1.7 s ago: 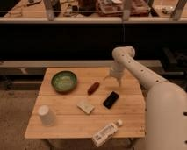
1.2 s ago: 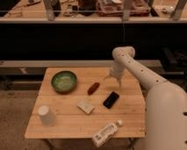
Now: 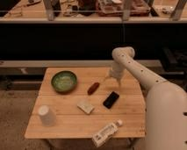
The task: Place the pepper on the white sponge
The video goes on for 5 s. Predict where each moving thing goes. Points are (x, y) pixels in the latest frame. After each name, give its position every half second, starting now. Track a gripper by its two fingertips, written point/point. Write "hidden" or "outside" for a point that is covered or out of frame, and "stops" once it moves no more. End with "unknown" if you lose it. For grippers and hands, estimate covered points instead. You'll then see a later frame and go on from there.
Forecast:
robot's right gripper: (117, 87)/(104, 81) (113, 88)/(103, 84) (109, 90)/(100, 87) (108, 91)/(99, 88) (106, 92)/(97, 88) (106, 93)/(97, 89) (105, 91)/(95, 88) (104, 93)/(93, 88) (104, 87)/(88, 80) (99, 84)/(84, 77) (102, 86)/(87, 80)

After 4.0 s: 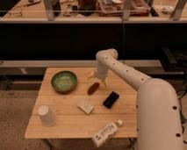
robot's right gripper: (104, 87)/(88, 80) (99, 84)/(84, 77) (102, 86)/(87, 80) (103, 88)/(89, 81) (99, 87)/(91, 84) (99, 88)/(91, 84) (99, 88)/(91, 84) (99, 87)/(91, 84) (98, 87)/(90, 84) (98, 86)/(90, 83) (99, 86)/(91, 82)

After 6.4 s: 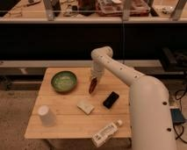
dark red pepper: (93, 85) (92, 88) (91, 92) (89, 95) (92, 96) (91, 96) (90, 94) (89, 96) (86, 97) (85, 100) (82, 105)
white sponge: (86, 107) (85, 107) (85, 108) (84, 108) (84, 109) (83, 109) (83, 109) stops
robot's right gripper: (98, 84)/(89, 80) (98, 88)/(89, 85) (95, 89)/(86, 86) (94, 92)/(85, 89) (96, 93)/(87, 90) (93, 92)/(88, 90) (90, 89)/(89, 89) (88, 91)/(87, 91) (86, 91)/(85, 91) (84, 94)/(83, 93) (83, 101)/(77, 100)

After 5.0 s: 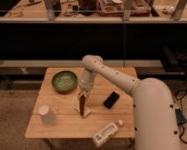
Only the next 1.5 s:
robot's right gripper: (83, 101)/(77, 100) (83, 100)/(78, 99) (86, 101)/(75, 99) (84, 103)/(73, 101)

